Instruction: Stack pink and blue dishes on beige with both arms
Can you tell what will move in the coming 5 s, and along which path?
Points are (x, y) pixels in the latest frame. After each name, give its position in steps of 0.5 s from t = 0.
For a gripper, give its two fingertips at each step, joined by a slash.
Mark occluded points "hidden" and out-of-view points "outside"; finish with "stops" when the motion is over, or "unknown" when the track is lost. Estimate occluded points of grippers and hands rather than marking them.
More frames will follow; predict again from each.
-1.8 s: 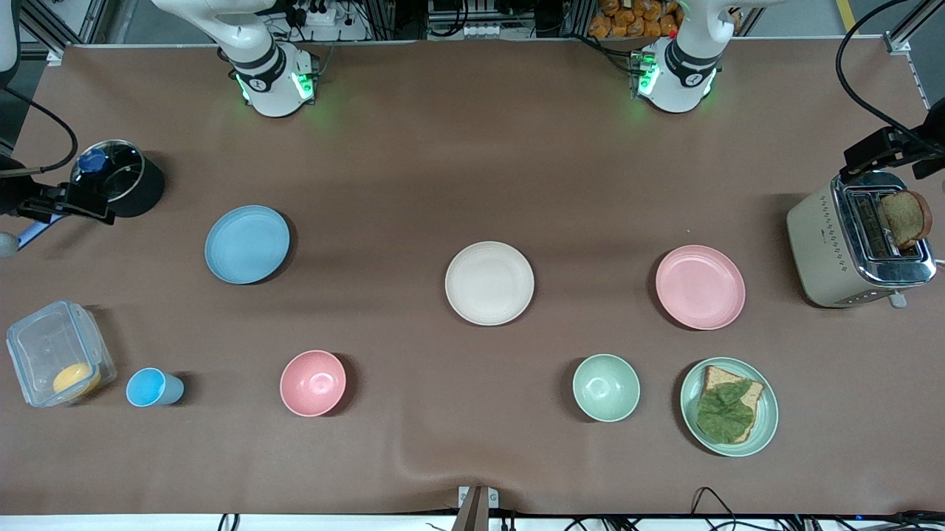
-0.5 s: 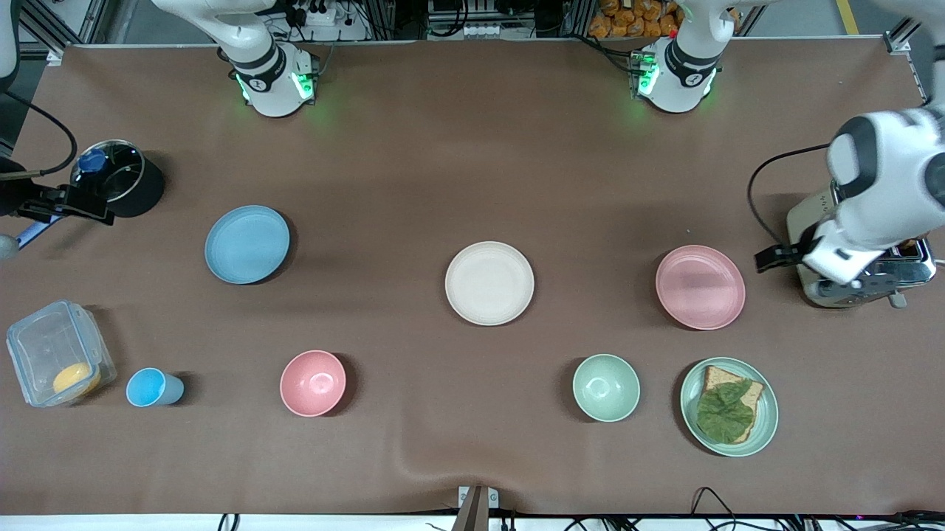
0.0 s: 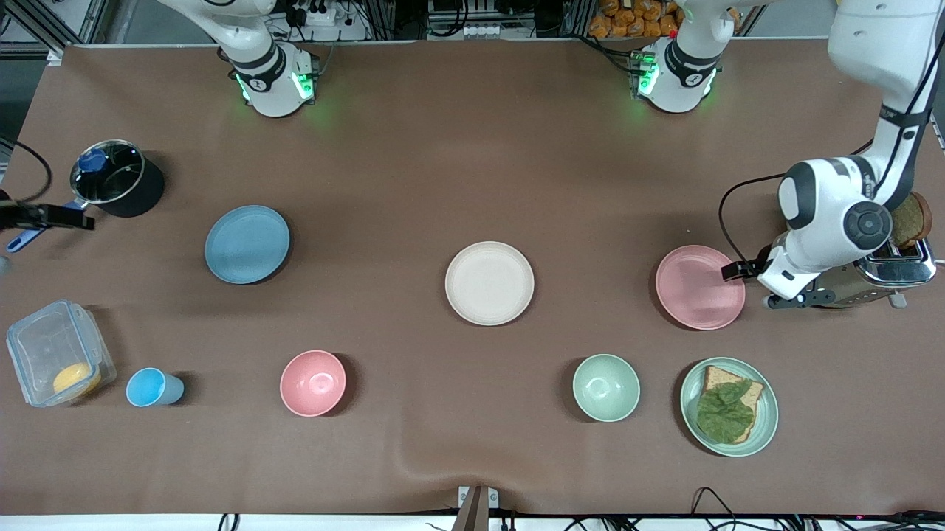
pink plate: (700, 286) (700, 286) (702, 286) (699, 293) (683, 301) (646, 298) (593, 291) (549, 283) (504, 275) (488, 274) (492, 277)
blue plate: (247, 243) (247, 243) (247, 243) (247, 243) (251, 245) (254, 248) (248, 252) (245, 256) stops
robot's left gripper: (728, 279)/(766, 274) (725, 281)/(761, 276) (730, 282)/(750, 279) (738, 284)/(741, 283) (730, 294)/(732, 294) (695, 291)/(697, 290) (638, 275)/(640, 275) (592, 257)/(594, 257) (551, 262)/(553, 262) (510, 263)/(512, 263) (540, 272)/(542, 272)
robot's right gripper: (43, 225)/(91, 224) (117, 242)/(152, 244) (168, 249)/(198, 246) (194, 254)/(220, 249) (210, 252)/(219, 250) (224, 247)/(225, 246) (208, 257)/(209, 257) (195, 261)/(196, 260) stops

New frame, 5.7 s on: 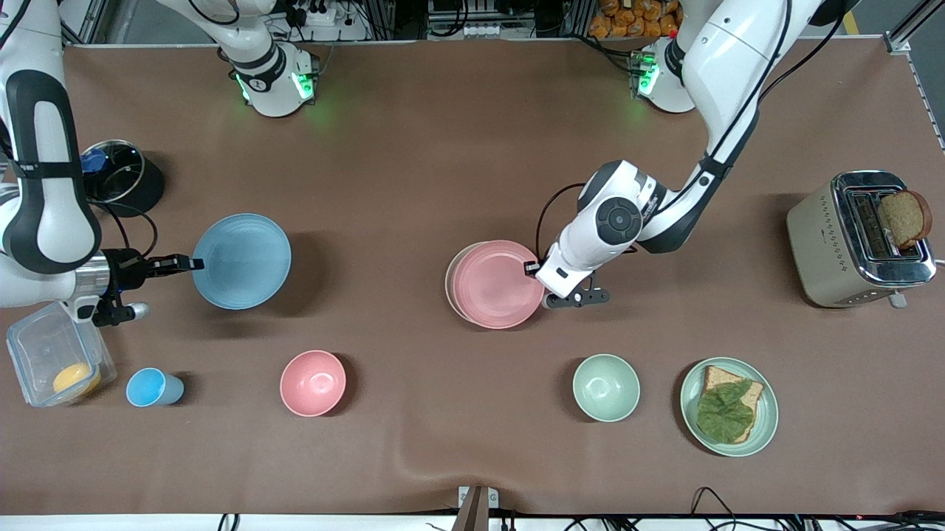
blue plate: (242, 261) (242, 261) (243, 261) (247, 263) (267, 266) (298, 269) (379, 273) (445, 272) (476, 264) (480, 270) (485, 275)
robot's left gripper: (539, 277)/(541, 277) (536, 278)/(537, 278) (532, 275)/(534, 275) (529, 274)/(531, 274) (524, 275)/(536, 274) (543, 291)/(582, 287) (653, 257)/(701, 243) (796, 229)/(852, 216) (807, 212)/(866, 201) (819, 201)/(882, 193) (832, 191)/(898, 182)
robot's right gripper: (200, 264)/(201, 264) (200, 264)/(201, 264) (199, 264)/(200, 264) (205, 265)/(206, 265) (221, 266)/(222, 266) (255, 265)/(256, 265) (335, 266)/(336, 266) (406, 264)/(408, 264) (435, 257)/(436, 257) (444, 264)/(446, 265) (451, 266)/(455, 266)

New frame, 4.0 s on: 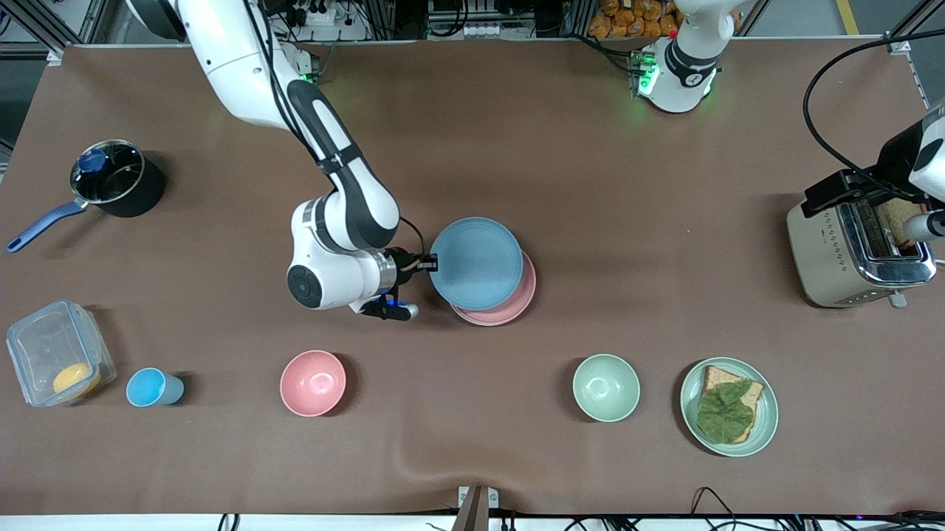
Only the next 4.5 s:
blue plate: (475, 264) (480, 269) (485, 275) stops
robot's left gripper: (807, 212)/(866, 202) (817, 202)/(880, 194) (832, 191)/(898, 182) stops
robot's right gripper: (434, 257)/(435, 257) (444, 264)/(445, 264) (452, 266)/(455, 266) (431, 272)/(459, 274) (288, 281)/(324, 289) (171, 288)/(210, 291) (121, 267)/(170, 269) (88, 214)/(143, 219) (51, 194)/(110, 198) (42, 196)/(101, 201)

